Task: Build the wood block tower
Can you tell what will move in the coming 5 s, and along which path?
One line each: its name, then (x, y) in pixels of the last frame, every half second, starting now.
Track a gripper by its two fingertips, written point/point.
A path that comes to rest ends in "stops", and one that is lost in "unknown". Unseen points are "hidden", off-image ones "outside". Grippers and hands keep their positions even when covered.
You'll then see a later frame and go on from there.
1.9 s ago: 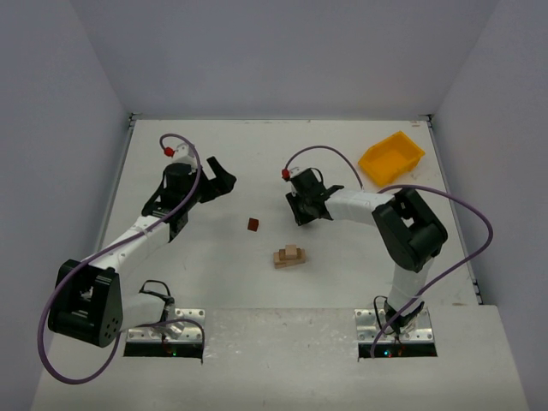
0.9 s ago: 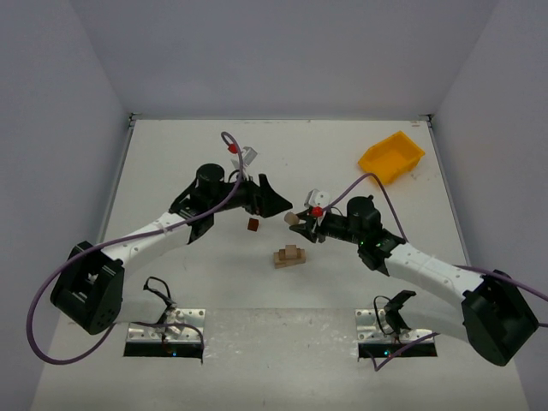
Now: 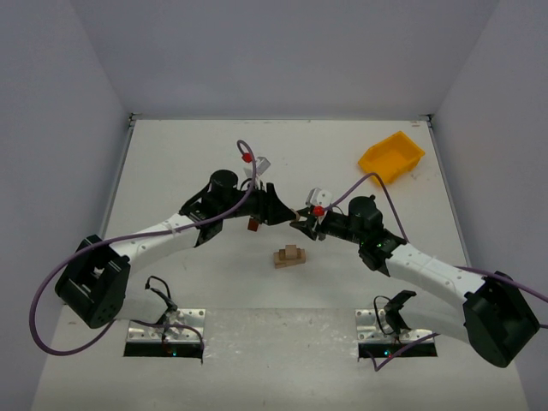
robot's left gripper: (290, 212)/(296, 216) (293, 216)/(296, 219) (288, 209)/(292, 211) (289, 217)/(295, 220) (287, 245)/(293, 248) stops
robot's right gripper: (290, 223)/(293, 216) (290, 223)/(294, 216) (290, 235)/(304, 210) (331, 206)/(361, 204) (351, 211)/(380, 217) (350, 213)/(379, 219) stops

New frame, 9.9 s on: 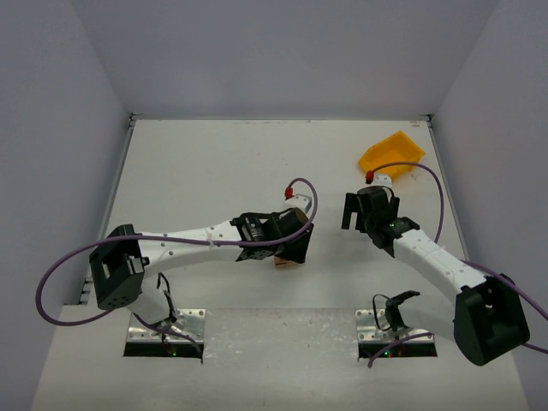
robot's left gripper: (288, 246)/(303, 252) (286, 244)/(305, 252) (270, 239)/(299, 249) (269, 238)/(298, 248) (269, 238)/(298, 248) (269, 238)/(298, 248) (268, 238)/(298, 248) (267, 237)/(296, 247) (270, 238)/(300, 249) (281, 240)/(309, 253) (283, 243)/(311, 257)

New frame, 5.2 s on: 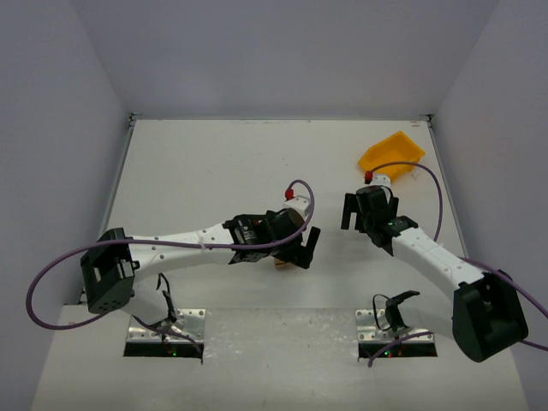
robot's left gripper: (284, 244)/(311, 258) (286, 244)/(313, 259) (287, 245)/(313, 260) (287, 245)/(313, 260) (276, 230)/(305, 245) (234, 198)/(265, 197) (242, 219)/(267, 221) (248, 220)/(266, 222) (251, 217)/(264, 219) (253, 217)/(260, 218) (255, 217)/(259, 218)

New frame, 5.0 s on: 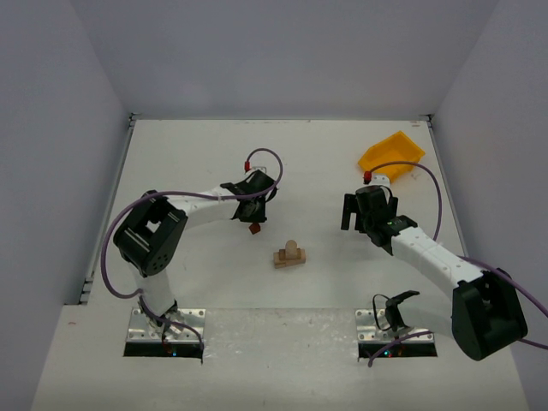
small red-brown block: (254, 228) (254, 228) (254, 228) (254, 228) (255, 202) (256, 174) (272, 187) (277, 196) (277, 196) (277, 196) hidden
robot's left gripper: (255, 217)/(259, 218) (252, 221)/(261, 222) (254, 226)/(263, 226) (254, 226)/(261, 226) (256, 224)/(257, 224) (254, 176)/(255, 176) (274, 188)/(275, 188) (277, 195)/(278, 195) stops
robot's right gripper: (348, 218)/(377, 222) (348, 219)/(377, 223) (348, 219)/(377, 223) (348, 219)/(377, 223) (348, 219)/(377, 223) (333, 209)/(361, 205) (290, 231)/(296, 200) (280, 214)/(284, 190) (279, 212)/(283, 191) (277, 203)/(280, 192) (277, 199)/(279, 192)

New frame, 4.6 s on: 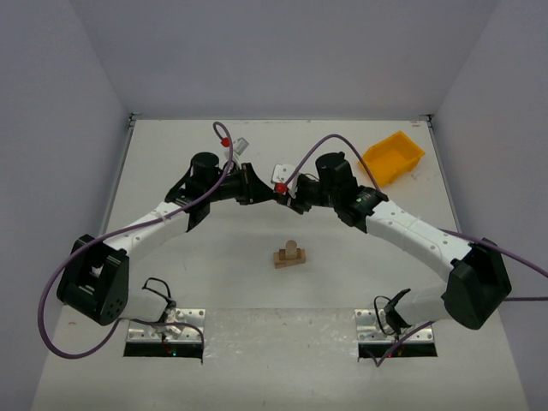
robot's left gripper: (277, 195)/(277, 195) (276, 193)/(277, 193) (260, 185)/(276, 189) (213, 180)/(235, 173) (207, 184)/(230, 176) (205, 184)/(229, 176) (203, 184)/(227, 175) (198, 185)/(223, 176) stops
robot's right gripper: (276, 202)/(279, 191) (277, 199)/(279, 191) (284, 194)/(285, 186) (295, 226)/(292, 219) (301, 244)/(298, 237) (292, 245)/(290, 238) (289, 245)/(288, 237) (294, 242)/(293, 235) (293, 249)/(292, 242) stops

